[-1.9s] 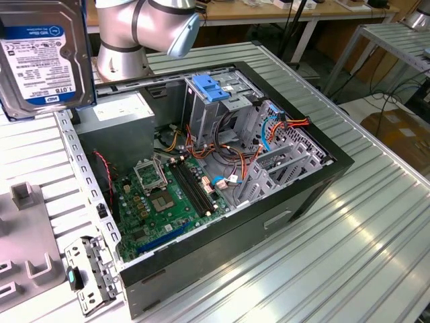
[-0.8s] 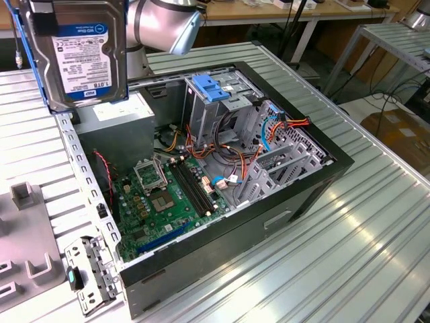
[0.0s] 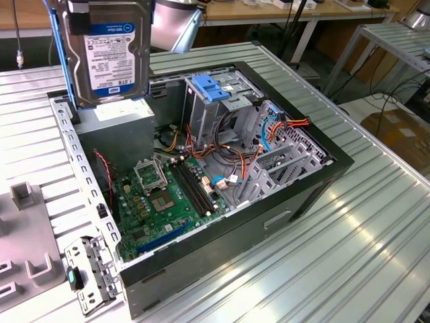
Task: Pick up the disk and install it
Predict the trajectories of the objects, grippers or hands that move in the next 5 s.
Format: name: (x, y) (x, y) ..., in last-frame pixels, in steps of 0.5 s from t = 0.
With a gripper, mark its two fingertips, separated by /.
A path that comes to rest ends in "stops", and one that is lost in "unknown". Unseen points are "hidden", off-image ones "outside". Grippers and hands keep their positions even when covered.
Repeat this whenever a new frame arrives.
hard disk in blue caddy: (106, 52) (121, 51) (131, 50) (138, 49) (142, 49) (143, 50) (143, 50) (144, 51) (145, 52) (146, 54) (148, 55)
gripper: (73, 20)/(80, 33) (91, 20)/(98, 32) (102, 20)/(109, 31) (112, 19)/(120, 30) (114, 19)/(122, 30) (115, 19)/(123, 31) (115, 20)/(123, 31) (116, 20)/(123, 32) (117, 22)/(125, 33) (119, 24)/(127, 36) (121, 27)/(129, 38)

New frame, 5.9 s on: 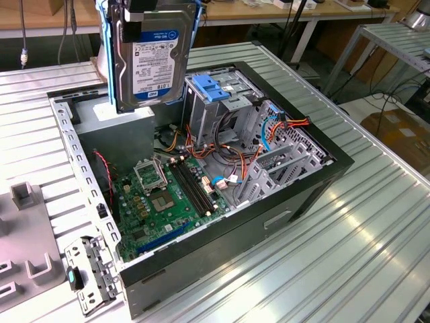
hard disk in blue caddy: (151, 58) (154, 60) (156, 63) (160, 65) (171, 65) (178, 66) (185, 70) (191, 77) (204, 78) (217, 78) (229, 78)
gripper: (122, 28)/(131, 40) (123, 29)/(131, 41) (125, 32)/(134, 44) (130, 37)/(139, 49) (144, 37)/(154, 49) (153, 37)/(162, 49) (159, 43)/(168, 55) (166, 51)/(176, 64) (176, 55)/(186, 69) (195, 54)/(206, 66) (211, 52)/(223, 64)

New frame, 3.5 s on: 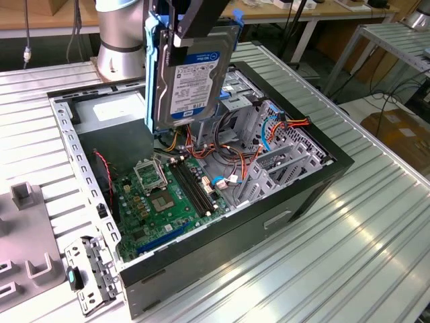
hard disk in blue caddy: (191, 77) (204, 78) (217, 78) (229, 78) (236, 83) (243, 88) (249, 94) (257, 96) (264, 97) (270, 100) (275, 105)
gripper: (166, 51)/(176, 64) (176, 55)/(186, 69) (195, 54)/(206, 66) (211, 52)/(223, 64) (217, 56)/(228, 69) (222, 62)/(234, 75) (229, 69)/(241, 82) (237, 72)/(250, 86) (248, 73)/(261, 86) (254, 77)/(267, 90) (260, 82)/(273, 95)

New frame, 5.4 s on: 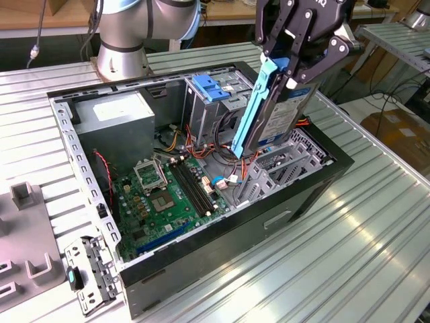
hard disk in blue caddy: (279, 109) (287, 111) (294, 113) (296, 114) (298, 116) (300, 117) (302, 119) (300, 123) (298, 125) (297, 126) (296, 128)
gripper: (266, 87)/(279, 100) (274, 90)/(287, 103) (283, 91)/(296, 104) (291, 91)/(304, 103) (296, 91)/(309, 103) (295, 95)/(307, 106) (292, 99)/(304, 110) (291, 102)/(303, 113) (290, 105)/(302, 116) (289, 106)/(301, 118) (288, 108)/(300, 120)

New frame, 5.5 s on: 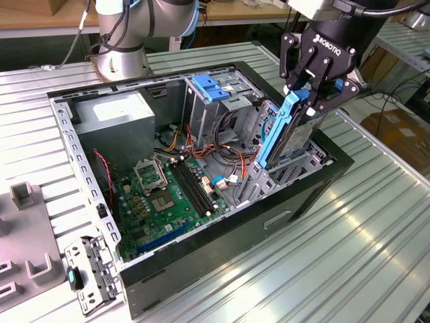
hard disk in blue caddy: (295, 131) (293, 134) (291, 137) (289, 141) (286, 145) (285, 149) (283, 152) (281, 154) (280, 155) (277, 162) (269, 177)
gripper: (287, 110)/(298, 122) (285, 114)/(296, 126) (283, 118)/(294, 129) (281, 121)/(292, 133) (279, 126)/(289, 137) (276, 131)/(287, 142) (274, 135)/(284, 146) (272, 138)/(283, 149) stops

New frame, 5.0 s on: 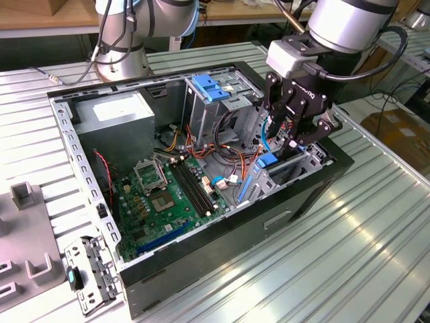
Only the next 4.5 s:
gripper: (271, 137)/(283, 152) (270, 140)/(282, 153) (273, 148)/(276, 151) (274, 150)/(274, 150) (274, 150)/(274, 150) (274, 150)/(274, 150) (275, 149)/(275, 150) (281, 147)/(281, 147) (285, 146)/(285, 146) (287, 142)/(288, 142)

